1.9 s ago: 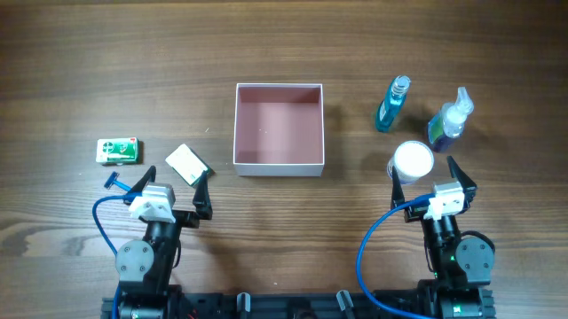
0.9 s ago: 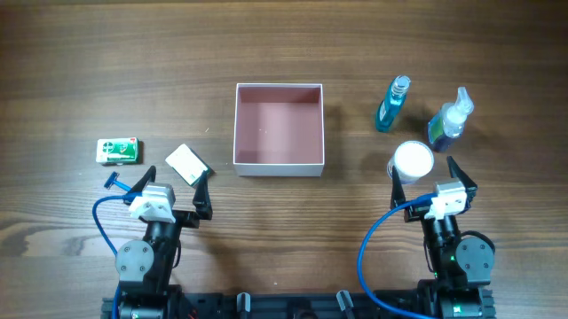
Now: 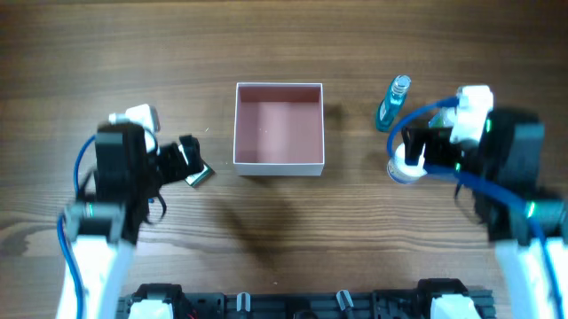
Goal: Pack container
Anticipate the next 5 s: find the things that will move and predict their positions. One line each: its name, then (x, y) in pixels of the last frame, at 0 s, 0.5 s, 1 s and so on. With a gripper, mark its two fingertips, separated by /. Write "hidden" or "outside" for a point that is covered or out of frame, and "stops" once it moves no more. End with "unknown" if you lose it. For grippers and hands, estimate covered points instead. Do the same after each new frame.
teal mouthwash bottle: (391, 105) (391, 105) (391, 105) (391, 105) (391, 105) (391, 105) (391, 107) (369, 77) (302, 70) (270, 103) (273, 110)
robot's left gripper: (150, 154)/(196, 143) (158, 141)/(203, 129) stops
robot's right gripper: (406, 128)/(456, 125) (396, 115)/(442, 115) (382, 89)/(426, 91) (375, 91)/(417, 96) (382, 91)/(408, 95) (388, 92)/(404, 95) (389, 91)/(403, 94) (386, 63)/(403, 65) (287, 62)/(305, 63) (267, 95)/(283, 95) (272, 97)/(287, 98)

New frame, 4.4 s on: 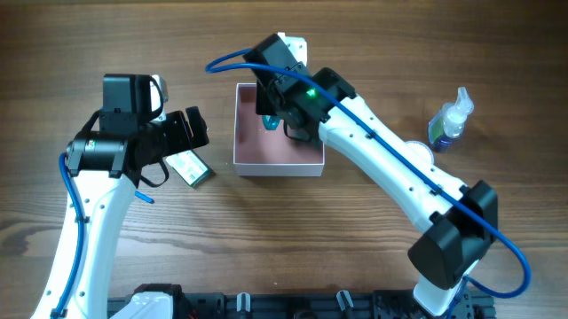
robot's right gripper: (267, 92)/(283, 93) (269, 101)/(284, 102) (276, 92)/(291, 93) (274, 95)/(289, 95) (263, 97)/(296, 96) (268, 108)/(306, 105) (336, 79)/(390, 84) (475, 80)/(530, 96) (446, 106)/(492, 114) (440, 108)/(483, 114) (441, 108)/(477, 113)

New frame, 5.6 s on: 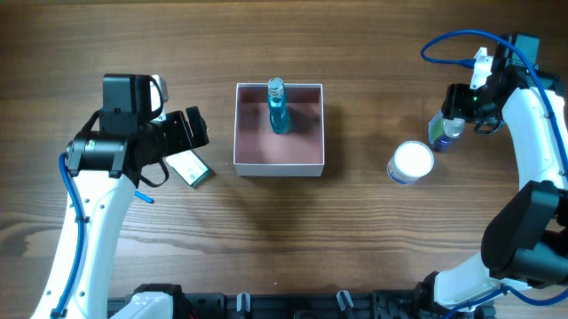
clear pump bottle with blue liquid: (449, 122) (451, 123) (453, 124) (453, 128) (454, 132) (455, 134) (432, 109) (350, 97) (306, 104) stops
robot's right gripper: (445, 108)/(473, 113) (450, 109)/(468, 112) (452, 107)/(467, 109) (454, 111)/(463, 112) (456, 110)/(463, 111) (459, 100)/(467, 102) (440, 68)/(448, 68) (335, 61)/(344, 59) (304, 65)/(313, 65) (309, 67)/(317, 67) (307, 72)/(314, 72)

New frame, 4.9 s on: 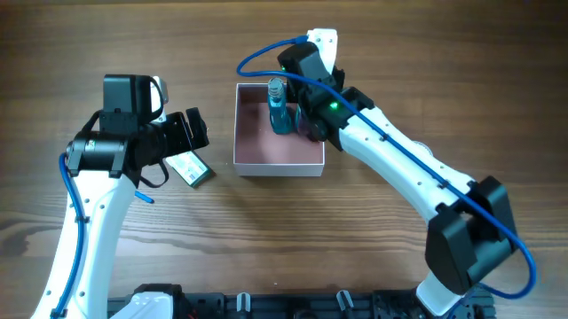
round white jar: (411, 162) (411, 162) (411, 162) (411, 162) (411, 162) (411, 162) (407, 162) (407, 163) (406, 162) (404, 161) (396, 140)
robot's right gripper: (307, 69)/(315, 69) (301, 72)/(317, 73) (297, 70)/(321, 71) (321, 74)/(347, 73) (423, 120)/(466, 148) (399, 136)/(437, 159) (392, 144)/(429, 165) (390, 159)/(427, 179) (386, 155)/(419, 171) (388, 156)/(417, 170) (387, 136)/(417, 149)

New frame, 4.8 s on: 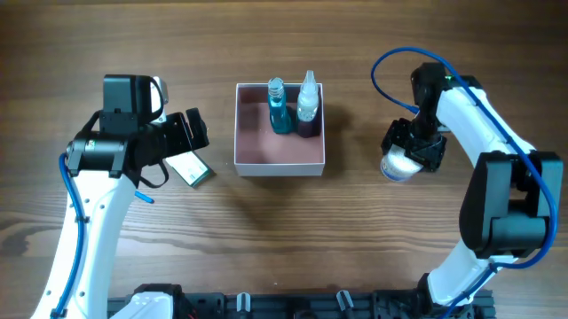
round white jar: (403, 160) (374, 122) (311, 133) (305, 139) (305, 143) stops
robot's left gripper: (159, 139)/(204, 127) (159, 139)/(204, 127) (159, 139)/(204, 127) (159, 139)/(204, 127) (159, 139)/(204, 127) (159, 139)/(204, 128) (159, 140)/(204, 128) (152, 164)/(193, 139) (160, 174)/(193, 146) (174, 178)/(206, 153) (175, 176)/(206, 151)
robot's right gripper: (388, 154)/(417, 168) (342, 108)/(379, 112) (285, 128)/(320, 125) (286, 137)/(319, 135) (286, 140)/(320, 137) (283, 141)/(324, 138) (289, 132)/(334, 129) (408, 92)/(457, 106) (402, 113)/(445, 125) stops

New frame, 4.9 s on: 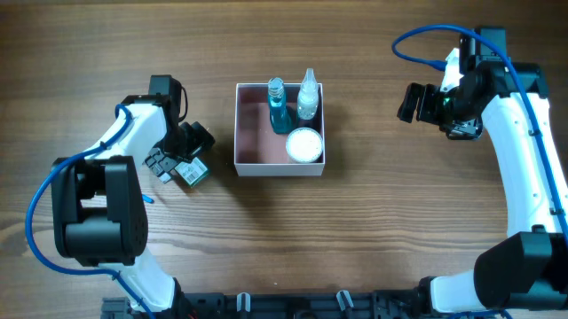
small white packet with green sides: (188, 166) (190, 166) (191, 166) (209, 139) (255, 132) (254, 141) (255, 148) stops
robot's left gripper: (175, 176)/(206, 151) (182, 171)/(201, 156) (185, 169)/(197, 160) (200, 136)/(216, 129) (246, 123)/(264, 124) (241, 130)/(268, 132) (229, 132)/(258, 132) (101, 140)/(134, 98) (97, 172)/(106, 124) (117, 173)/(123, 132) (115, 171)/(119, 131)

